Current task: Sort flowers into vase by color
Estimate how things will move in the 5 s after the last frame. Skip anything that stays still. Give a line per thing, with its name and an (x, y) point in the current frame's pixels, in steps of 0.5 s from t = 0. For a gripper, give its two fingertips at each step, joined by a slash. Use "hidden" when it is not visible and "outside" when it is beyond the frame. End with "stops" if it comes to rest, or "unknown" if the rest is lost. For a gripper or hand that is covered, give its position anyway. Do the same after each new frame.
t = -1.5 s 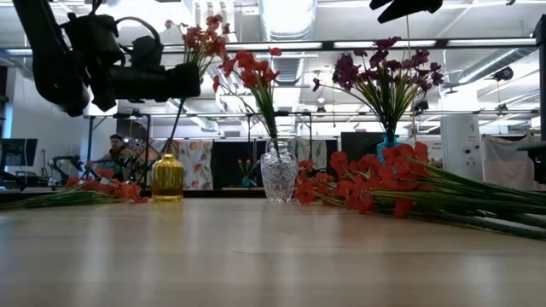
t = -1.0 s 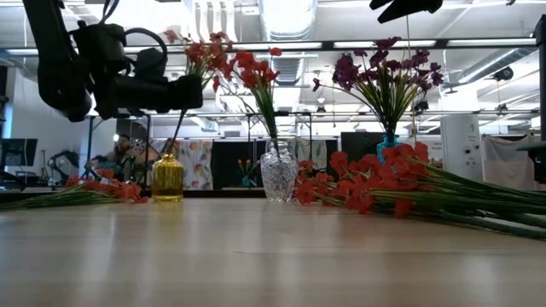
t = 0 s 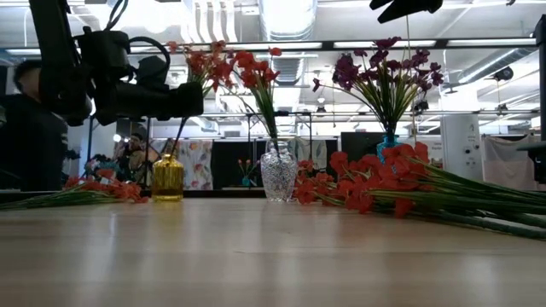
coral flower bunch: (197, 84) (195, 95) (193, 106) stops
red flower bunch: (437, 186) (437, 186) (437, 186) (437, 186) (437, 186) (437, 186) (437, 186) (437, 186) (437, 186) (434, 165) (426, 111)
robot's left gripper: (193, 107)/(194, 107) (191, 106)/(198, 105) (189, 108)/(200, 107) (179, 111)/(197, 110) (176, 112)/(194, 110) (175, 96)/(186, 88) (200, 71)/(203, 59) (192, 122)/(187, 111) (173, 129)/(166, 121) (178, 124)/(176, 118) (179, 124)/(177, 118)
robot's right gripper: (373, 10)/(380, 21) (373, 10)/(380, 21) (373, 9)/(380, 22) (373, 10)/(380, 22) (372, 9)/(380, 22) (371, 6)/(378, 20) outside/(396, 17) (492, 104)/(490, 121) (497, 195)/(495, 194) (486, 211)/(486, 208) (483, 169)/(484, 169)

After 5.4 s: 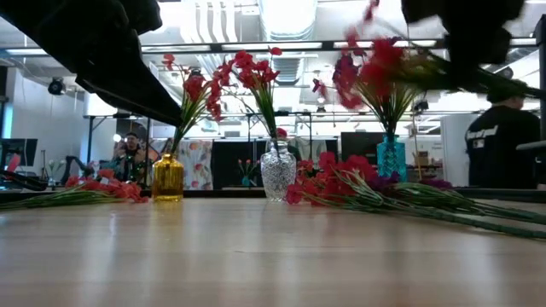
red flower bunch: (420, 68) (373, 42) (326, 15) (306, 8) (303, 15) (294, 33) (291, 44) (289, 68) (290, 86) (291, 92) (292, 91)
robot's left gripper: (179, 123)/(178, 116) (178, 124)/(182, 113) (165, 139)/(165, 126) (165, 138)/(171, 123) (165, 138)/(172, 124) (165, 139)/(172, 125) (165, 139)/(171, 125) (165, 139)/(171, 125) (165, 139)/(171, 125) (165, 139)/(172, 125) (149, 152)/(160, 132)
robot's right gripper: (451, 89)/(452, 91) outside (306, 0)/(306, 1) (304, 23)/(305, 24) (303, 31)/(304, 31) (291, 49)/(292, 50) (288, 55)/(290, 56) (283, 62)/(293, 64) (281, 72)/(297, 75) (283, 62)/(305, 66) (291, 40)/(313, 47)

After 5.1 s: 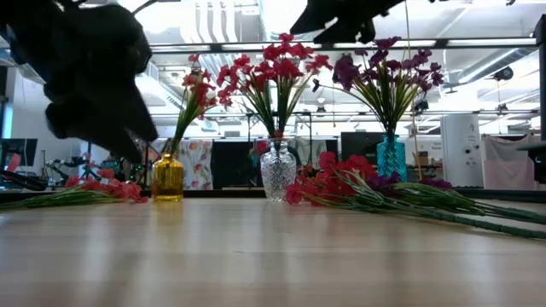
coral flower bunch: (77, 194) (77, 194) (77, 194) (77, 194) (77, 194) (77, 194) (77, 194) (81, 195) (94, 196) stops
robot's left gripper: (140, 159)/(154, 140) (83, 171)/(107, 170) (41, 182)/(64, 192) (45, 187)/(69, 197) (49, 186)/(74, 196) (50, 191)/(74, 202) (44, 199)/(68, 212) (46, 201)/(68, 216) (67, 204)/(85, 214) (70, 171)/(91, 183) (61, 196)/(87, 206)
robot's right gripper: (294, 33)/(315, 41) outside/(320, 5) outside outside outside outside outside outside outside outside/(357, 3) outside/(356, 3)

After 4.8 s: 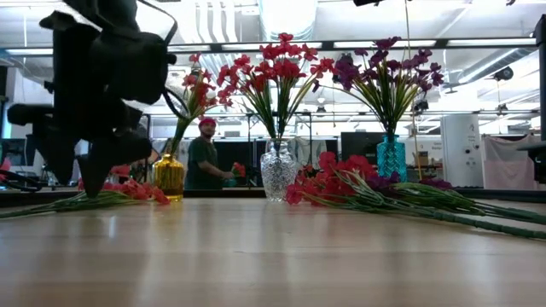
coral flower bunch: (99, 196) (96, 196) (120, 146) (144, 95) (153, 34) hidden hidden (181, 11) (174, 32) (187, 52) (177, 62)
robot's left gripper: (65, 184)/(90, 195) (61, 205)/(85, 213) (72, 207)/(73, 207) (75, 167)/(75, 167) (159, 16)/(159, 16) outside outside (189, 17)/(189, 17) (172, 46)/(172, 46) (188, 67)/(188, 67) (178, 76)/(178, 76)
robot's right gripper: outside/(357, 3) outside/(356, 3) outside/(357, 5) outside/(361, 11) (373, 22)/(370, 38) (385, 22)/(377, 38) (396, 21)/(385, 38) (387, 10)/(378, 30) (374, 13)/(372, 30) (368, 12)/(368, 29) (368, 12)/(368, 29)

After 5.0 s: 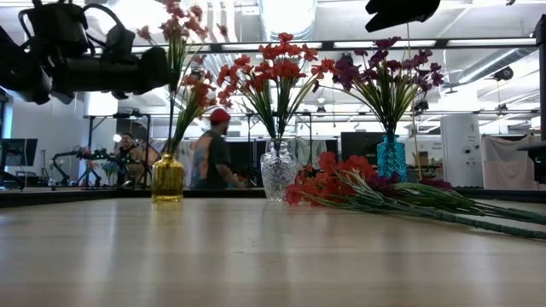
coral flower bunch: (177, 62) (177, 68) (177, 74) (178, 78) (182, 89) (184, 98) (183, 98) (180, 97) stops
robot's left gripper: (178, 76)/(178, 76) (177, 81)/(177, 81) (178, 92)/(178, 92) (178, 97)/(179, 97) (177, 112)/(186, 107) (174, 124)/(189, 115) (177, 132)/(189, 119) (172, 133)/(182, 117) (164, 134)/(175, 117) (114, 149)/(133, 135) (97, 159)/(114, 142)
robot's right gripper: (368, 12)/(368, 29) (367, 13)/(368, 29) (367, 12)/(368, 29) (367, 12)/(368, 29) (367, 12)/(368, 29) (367, 12)/(368, 29) (368, 13)/(368, 30) (367, 12)/(368, 30) (367, 12)/(368, 30) (369, 11)/(371, 33) (384, 33)/(394, 60)

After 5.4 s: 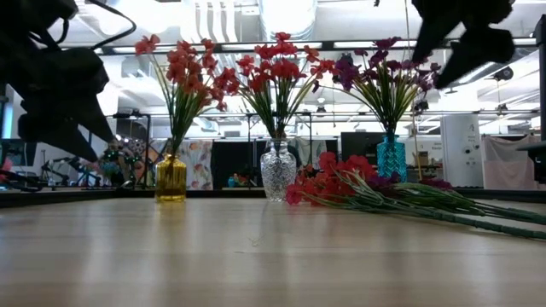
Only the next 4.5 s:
purple flower bunch: (444, 198) (444, 198) (444, 198) (444, 198) (437, 196) (452, 178) (412, 85) (382, 18) (400, 14) (404, 21)
red flower bunch: (380, 196) (380, 196) (380, 196) (380, 196) (370, 197) (356, 199) (350, 200) stops
robot's left gripper: (95, 158)/(109, 141) (91, 174)/(106, 163) (73, 190)/(87, 182) (66, 201)/(80, 200) (60, 209)/(75, 212) (60, 210)/(74, 214) (61, 210)/(76, 214) (63, 209)/(79, 213) (67, 208)/(83, 211) (69, 207)/(85, 210)
robot's right gripper: (413, 62)/(433, 86) (456, 123)/(482, 134) (438, 173)/(467, 174) (441, 202)/(466, 198) (466, 216)/(473, 213) (521, 201)/(521, 201) (469, 115)/(470, 116) (367, 14)/(367, 15) (408, 37)/(409, 37) (399, 45)/(400, 45)

